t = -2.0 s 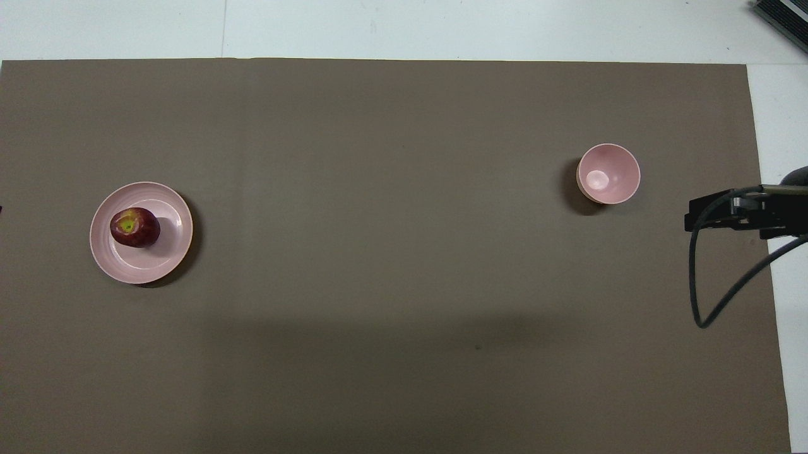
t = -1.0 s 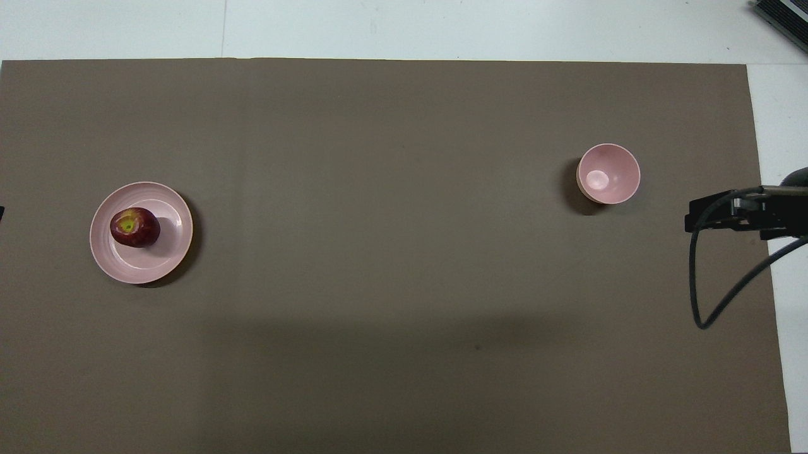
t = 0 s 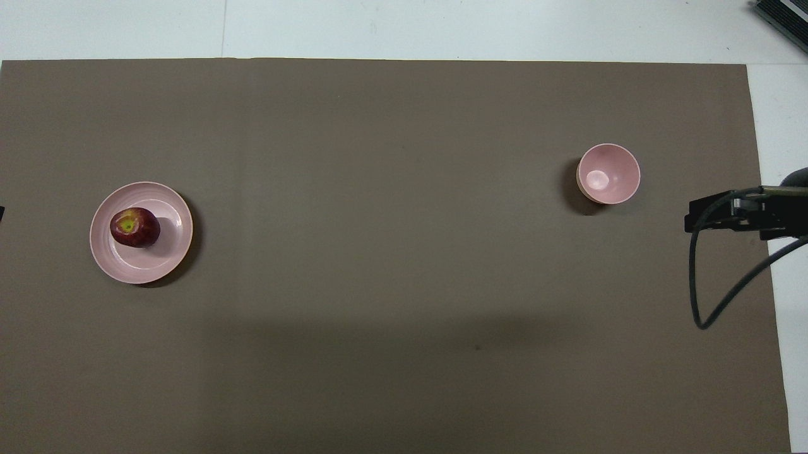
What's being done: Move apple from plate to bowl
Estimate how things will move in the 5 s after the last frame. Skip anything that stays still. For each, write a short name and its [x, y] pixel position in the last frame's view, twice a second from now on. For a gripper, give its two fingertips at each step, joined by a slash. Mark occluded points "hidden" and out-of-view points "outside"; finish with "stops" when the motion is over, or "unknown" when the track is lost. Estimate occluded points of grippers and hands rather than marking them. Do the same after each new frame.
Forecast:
robot's left gripper: outside outside outside outside [47, 187]/outside [122, 212]/[69, 200] [148, 222]/[100, 212] [148, 224]/[101, 217] [153, 231]/[106, 226] [157, 224]/[110, 220] [152, 222]/[113, 219]
robot's right gripper: [761, 232]/[690, 224] [761, 232]/[690, 224] [762, 232]/[690, 224] [760, 232]/[689, 225] [758, 232]/[687, 225] [758, 232]/[687, 225] [758, 232]/[687, 225] [758, 233]/[687, 226] [758, 233]/[687, 226] [718, 243]/[655, 223] [630, 259]/[587, 212]

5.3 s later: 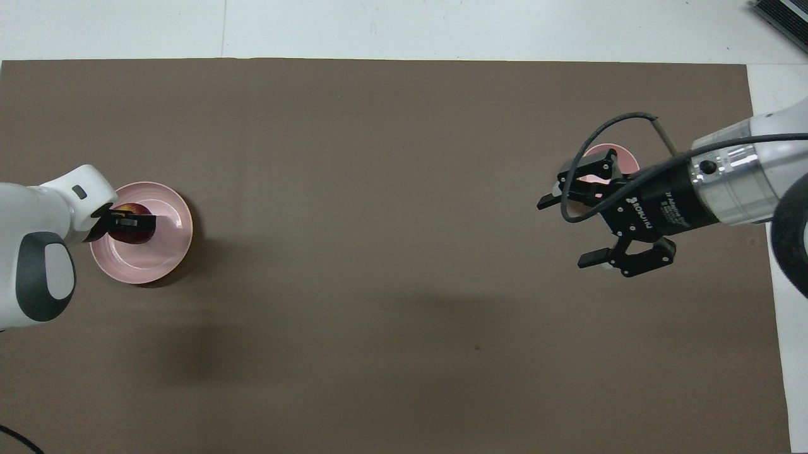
dark red apple: [131, 223] [139, 216] [259, 227] [316, 200] [367, 185] [377, 180] [391, 189] [396, 194] [396, 193] [414, 190] [479, 172]
robot's left gripper: [148, 219]/[108, 215] [160, 211]/[120, 206] [277, 216]/[240, 219] [329, 183]/[298, 196] [376, 164]/[350, 184] [387, 158]/[361, 178] [405, 175]/[376, 192] [405, 175]/[376, 192] [406, 177]/[370, 195] [407, 189]/[369, 203] [362, 216]/[318, 219]
robot's right gripper: [575, 258]/[538, 205] [493, 242]/[471, 180] [412, 214]/[411, 146] [409, 202]/[416, 136] [403, 209]/[407, 148] [394, 215]/[397, 153] [390, 218]/[391, 155] [385, 218]/[385, 165] [385, 215]/[384, 163] [396, 217]/[393, 166] [474, 193]/[472, 146]

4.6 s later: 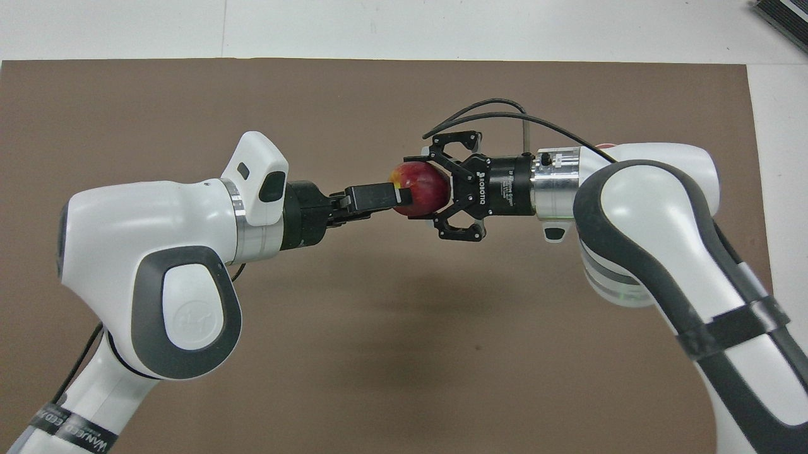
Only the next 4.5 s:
dark red apple: [419, 189] [494, 168] [554, 169] [605, 165] [624, 155] [620, 160] [602, 177] stops
robot's left gripper: [407, 194]/[368, 208] [343, 221]/[296, 221] [239, 217]/[184, 209] [169, 199]/[107, 188] [115, 195]/[44, 180] [44, 206]/outside [24, 212]/outside [23, 218]/outside [24, 223]/outside [18, 223]/outside
robot's right gripper: [409, 213]/[406, 163] [491, 190]/[489, 144] [570, 191]/[554, 155] [626, 175]/[596, 150] [640, 162]/[605, 145] [631, 168]/[597, 153] [639, 165]/[597, 147] [666, 163]/[615, 147] [710, 166]/[650, 161] [767, 216]/[693, 211]

